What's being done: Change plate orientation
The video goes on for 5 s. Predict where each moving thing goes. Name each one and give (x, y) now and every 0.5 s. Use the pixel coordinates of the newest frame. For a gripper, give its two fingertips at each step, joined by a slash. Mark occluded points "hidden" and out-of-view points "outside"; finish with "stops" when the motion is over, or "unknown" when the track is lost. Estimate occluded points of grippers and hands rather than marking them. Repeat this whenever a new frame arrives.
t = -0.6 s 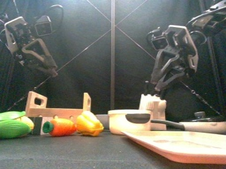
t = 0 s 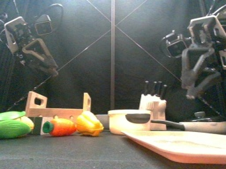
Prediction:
pink rectangular tray: (194, 145) (194, 145) (194, 145) (194, 145) (194, 145) (190, 143) (184, 141) (178, 139) (169, 136) (160, 134) (156, 136)
left gripper: (58, 74)/(54, 76) (57, 74)/(54, 76) (57, 74)/(53, 77) (56, 74)/(53, 77) (56, 75)/(53, 77) (56, 75)/(53, 78) (55, 76)/(52, 78) (55, 77)/(52, 79) stops
right gripper: (190, 98)/(184, 90) (195, 112)/(190, 107) (201, 126)/(197, 124) (201, 131)/(198, 130) (198, 135)/(198, 134) (187, 135)/(189, 134) (170, 131)/(171, 130) (153, 127)/(154, 125) (134, 121)/(135, 120) (119, 119)/(120, 117) (112, 122)/(113, 121)

